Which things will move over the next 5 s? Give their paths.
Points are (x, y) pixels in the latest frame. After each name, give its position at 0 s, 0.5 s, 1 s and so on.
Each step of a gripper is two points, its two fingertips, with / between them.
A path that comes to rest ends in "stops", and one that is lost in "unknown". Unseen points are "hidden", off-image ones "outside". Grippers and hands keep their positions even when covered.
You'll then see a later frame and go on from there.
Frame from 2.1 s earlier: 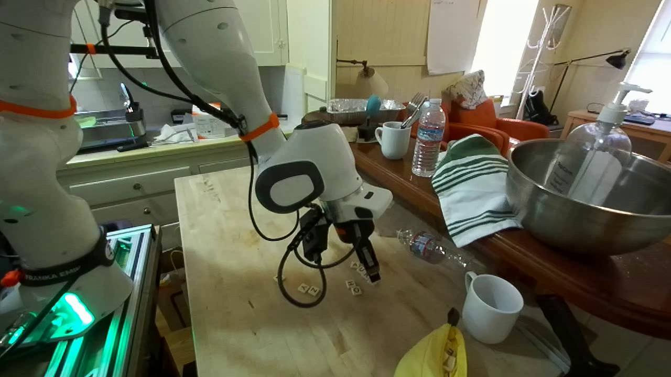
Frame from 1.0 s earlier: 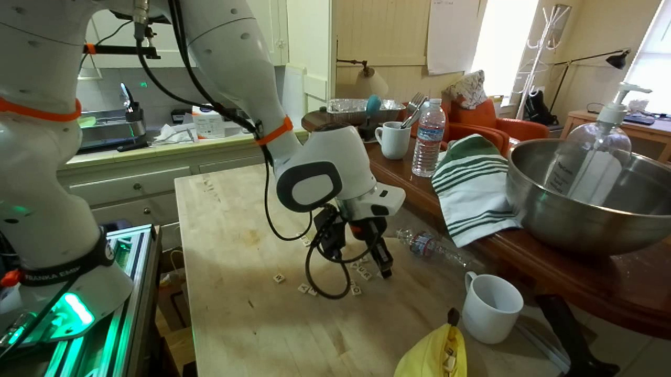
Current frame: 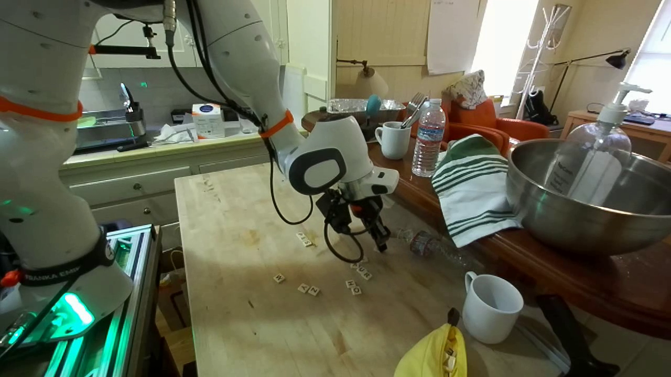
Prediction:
small cream letter tile: (382, 249) (366, 244) (351, 243) (337, 244) (323, 245) (315, 248) (313, 248) (311, 247) hidden hidden hidden
gripper: (383, 250)/(383, 249) (368, 242)/(368, 242) (350, 243)/(350, 243) (334, 243)/(334, 243) (324, 246)/(324, 245) (319, 249)/(319, 248) (318, 250)/(318, 250) stops

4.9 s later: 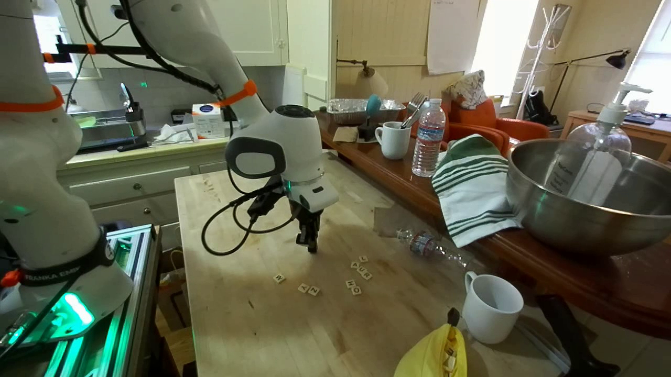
gripper: (313, 251)/(313, 251) (312, 250)/(312, 250) (312, 250)/(312, 250) (312, 250)/(312, 250) (312, 250)/(312, 250) (311, 250)/(312, 250) (311, 250)/(311, 250) (311, 250)/(311, 250) (311, 250)/(311, 250) (312, 248)/(312, 247) (318, 233)/(318, 232)

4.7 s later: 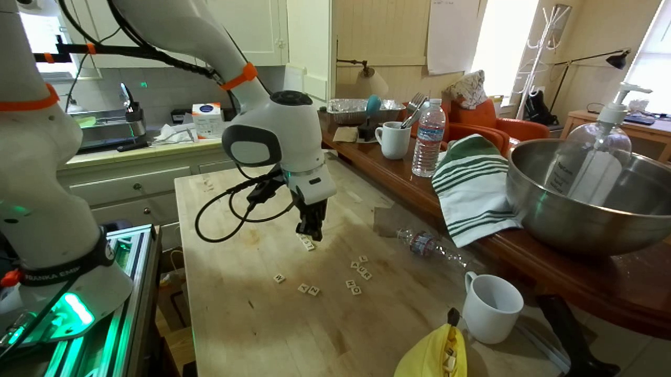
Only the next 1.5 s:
gripper: (317, 240)/(317, 240) (313, 232)/(315, 225) (303, 234)/(306, 215) (303, 227)/(296, 208)

